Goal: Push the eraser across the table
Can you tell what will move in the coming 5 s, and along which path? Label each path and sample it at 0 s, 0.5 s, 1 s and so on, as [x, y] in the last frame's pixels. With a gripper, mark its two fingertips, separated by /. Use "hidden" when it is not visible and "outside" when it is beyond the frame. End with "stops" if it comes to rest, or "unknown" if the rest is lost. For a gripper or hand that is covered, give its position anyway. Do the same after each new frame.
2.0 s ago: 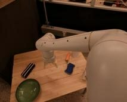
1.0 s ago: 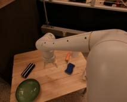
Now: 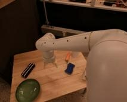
robot's right gripper: [45, 67]/[57, 66] [45, 67]/[57, 66] [37, 60]/[49, 58] [19, 52]/[32, 48] [14, 52]/[18, 50] [15, 54]/[16, 53] [16, 55]/[17, 55] [19, 63]/[20, 62] [18, 65]/[19, 65] [20, 68]/[21, 67] [17, 66]/[18, 66]

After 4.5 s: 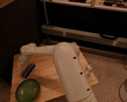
black eraser with white stripes: [28, 70] [28, 70] [28, 70] [28, 70] [28, 70] [28, 70] [29, 70] [30, 69] stops
robot's right gripper: [20, 68]/[21, 67] [17, 66]/[18, 66] [18, 67]/[18, 67] [17, 69]/[18, 69] [20, 71]/[20, 71] [20, 72]/[21, 72] [21, 72]/[22, 72] [22, 68]/[23, 68] [23, 66]/[24, 65] [24, 67]/[25, 67] [24, 67]/[24, 66]

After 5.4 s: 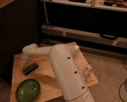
black eraser with white stripes: [31, 69] [31, 69] [31, 69] [32, 69] [33, 69] [34, 69] [35, 67] [37, 67] [39, 66] [40, 65] [41, 64]
robot's right gripper: [23, 65]/[23, 65] [21, 66]/[22, 66] [22, 68]/[22, 68] [23, 70]/[24, 69] [26, 71]/[27, 71] [28, 72]/[29, 71] [30, 71]/[31, 71] [31, 70]/[32, 69] [34, 69]/[35, 68] [37, 68]/[38, 68] [39, 67]/[40, 67]

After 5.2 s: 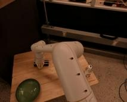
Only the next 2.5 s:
black eraser with white stripes: [41, 64] [41, 63] [41, 63] [42, 63] [42, 63] [44, 62]
robot's right gripper: [39, 67]/[40, 67] [40, 66]/[41, 65] [36, 64]/[37, 64] [31, 63]/[32, 63] [31, 63]/[32, 63] [33, 63]/[34, 63]

